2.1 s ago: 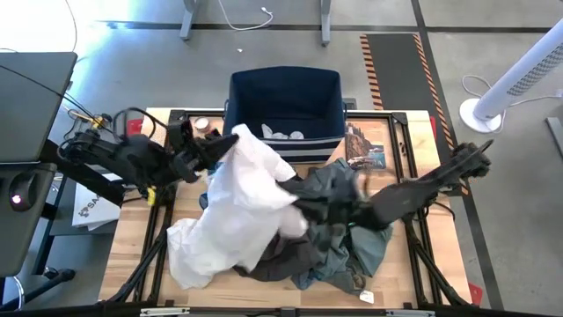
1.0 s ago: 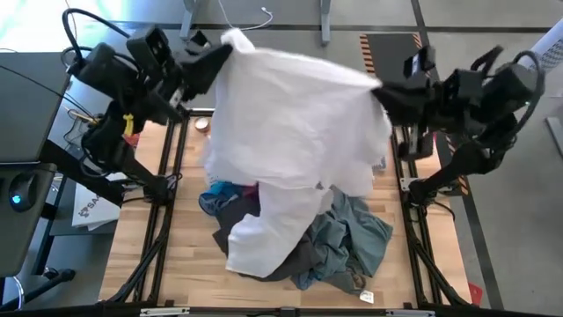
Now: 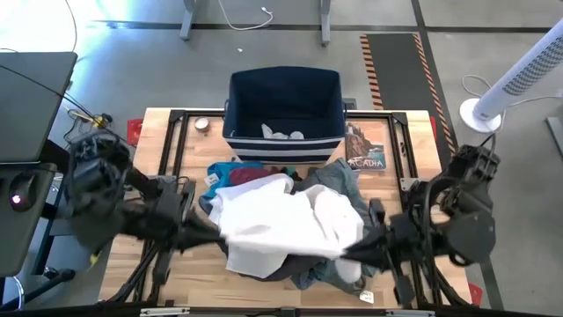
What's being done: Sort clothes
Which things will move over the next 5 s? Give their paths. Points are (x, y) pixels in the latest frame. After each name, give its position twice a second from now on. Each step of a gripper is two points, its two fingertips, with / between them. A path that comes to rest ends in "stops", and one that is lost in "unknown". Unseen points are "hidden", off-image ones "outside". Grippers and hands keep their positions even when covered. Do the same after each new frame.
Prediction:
white shirt: (286, 227) (283, 229) (277, 229) stops
robot's left gripper: (221, 240)/(221, 240) (220, 229)/(220, 229) (238, 203)/(238, 203) (264, 216)/(264, 216) (275, 206)/(278, 214) (263, 186)/(266, 194) (248, 181)/(251, 189) (248, 181)/(251, 189) (249, 185)/(252, 193) stops
robot's right gripper: (347, 261)/(347, 261) (326, 234)/(326, 234) (313, 213)/(313, 213) (322, 219)/(322, 219) (329, 222)/(333, 217) (331, 227)/(337, 219) (330, 224)/(331, 224) (361, 208)/(361, 208) (341, 231)/(344, 227) (328, 239)/(334, 228) (327, 240)/(332, 234)

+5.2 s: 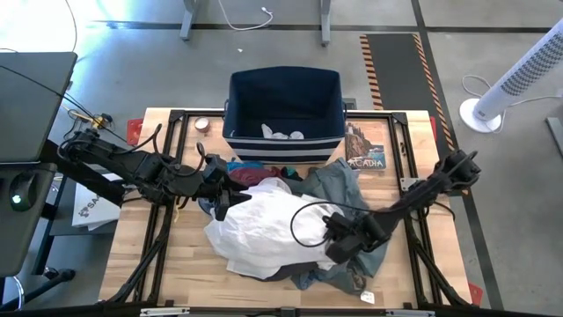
white shirt: (274, 229) (283, 226) (280, 220) (265, 223) (263, 226) stops
robot's left gripper: (248, 187)/(251, 196) (248, 187)/(251, 196) (254, 193)/(253, 202) (241, 197)/(239, 208) (228, 195)/(227, 206) (226, 196)/(226, 206) (227, 194)/(229, 203) (244, 200)/(249, 210) (249, 204)/(252, 215) (253, 204)/(255, 215) (261, 194)/(263, 206)
robot's right gripper: (336, 236)/(336, 235) (365, 202)/(365, 201) (328, 179)/(328, 179) (257, 198)/(257, 198) (248, 234)/(248, 233) (247, 236)/(249, 226) (254, 222)/(257, 207) (294, 223)/(300, 206) (312, 232)/(320, 216) stops

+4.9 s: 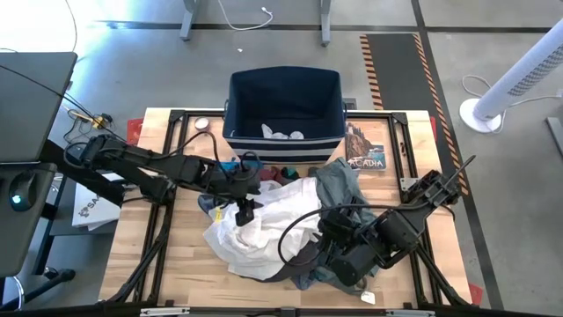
white shirt: (262, 228) (262, 228) (262, 228) (262, 228) (262, 227) (264, 236) (269, 222) (264, 184) (254, 128) (251, 84) (278, 93)
dark gray garment: (267, 240) (267, 240) (267, 240) (267, 240) (267, 240) (267, 252) stops
robot's left gripper: (259, 194)/(262, 206) (262, 191)/(265, 203) (253, 191)/(261, 208) (248, 196)/(252, 215) (256, 196)/(261, 214) (258, 223)/(259, 224) (261, 186)/(262, 186) (244, 145)/(244, 146) (207, 87)/(206, 88) (223, 28)/(222, 28) (282, 45)/(282, 45)
robot's right gripper: (315, 233)/(322, 216) (315, 233)/(322, 216) (315, 233)/(322, 216) (314, 232)/(322, 215) (315, 235)/(323, 218) (314, 232)/(322, 216) (313, 229)/(320, 212) (312, 225)/(320, 209) (310, 221)/(320, 206) (307, 212)/(319, 200) (305, 203)/(317, 191)

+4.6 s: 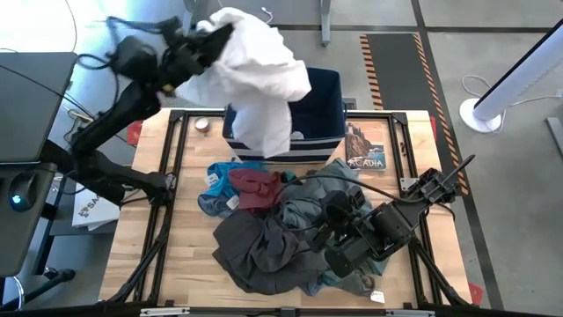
white shirt: (251, 76) (285, 97) (279, 106) (278, 113) stops
robot's left gripper: (236, 25)/(235, 25) (287, 51)/(287, 51) (276, 79)/(277, 79) (279, 96)/(283, 97) (263, 83)/(269, 85) (237, 96)/(241, 101) (229, 136)/(235, 141) (231, 166)/(236, 174) (236, 174)/(240, 183) (247, 181)/(250, 191) (265, 199)/(267, 208)
robot's right gripper: (307, 212)/(319, 200) (304, 198)/(316, 186) (321, 155)/(331, 139) (337, 126)/(347, 111) (332, 136)/(344, 125) (315, 169)/(326, 159) (303, 185)/(312, 174) (310, 218)/(317, 207) (331, 246)/(342, 238) (336, 246)/(349, 241) (350, 252)/(362, 244)

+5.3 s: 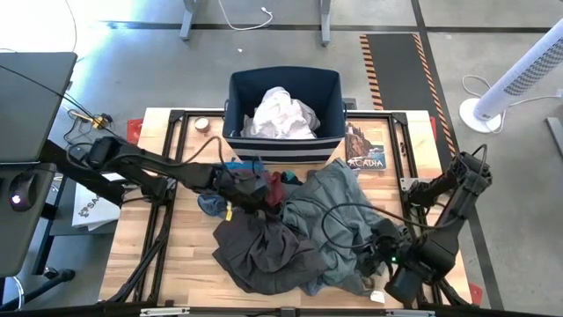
dark gray garment: (267, 253) (267, 253) (235, 241) (223, 239) stops
gray-green shirt: (340, 224) (340, 224) (336, 223) (335, 223) (335, 223) (336, 223) (336, 223) (335, 221) (335, 218) (335, 213) (336, 207)
maroon garment: (256, 188) (256, 188) (248, 185) (244, 184) stops
bright blue garment: (229, 183) (229, 183) (219, 176) (214, 173) stops
robot's left gripper: (275, 212)/(277, 221) (274, 225)/(277, 234) (242, 226)/(246, 234) (243, 214)/(245, 221) (268, 201)/(269, 208) (290, 203)/(290, 218) (296, 201)/(296, 215) (282, 206)/(283, 209) (303, 192)/(304, 192) (329, 157)/(329, 157) (354, 164)/(354, 164)
robot's right gripper: (358, 249)/(370, 241) (366, 255)/(377, 246) (369, 258)/(380, 249) (364, 255)/(374, 245) (360, 254)/(371, 246) (358, 251)/(369, 243) (359, 251)/(370, 243) (360, 246)/(371, 237) (356, 238)/(367, 230) (336, 235)/(344, 225) (324, 230)/(334, 219)

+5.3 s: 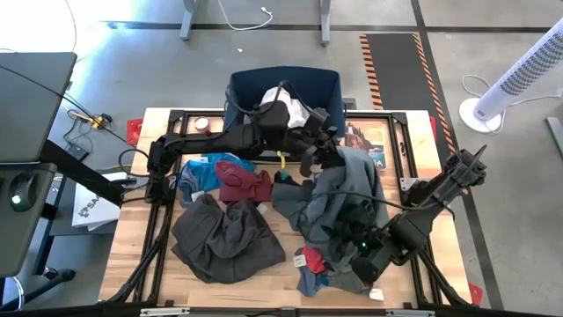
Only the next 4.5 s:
gray-green shirt: (337, 203) (336, 193) (332, 193) (324, 202) (322, 208) stops
robot's left gripper: (359, 160)/(359, 160) (352, 156)/(352, 156) (345, 172)/(345, 172) (311, 180)/(311, 180) (290, 207)/(290, 207) (299, 214)/(300, 219) (302, 204)/(305, 214) (301, 187)/(303, 197) (298, 185)/(300, 195) (305, 183)/(307, 193)
robot's right gripper: (322, 225)/(332, 214) (343, 185)/(355, 179) (346, 163)/(357, 158) (351, 203)/(361, 197) (342, 246)/(348, 238) (356, 261)/(365, 255) (354, 258)/(362, 254) (350, 259)/(358, 254) (355, 256)/(356, 255) (356, 252)/(356, 252)

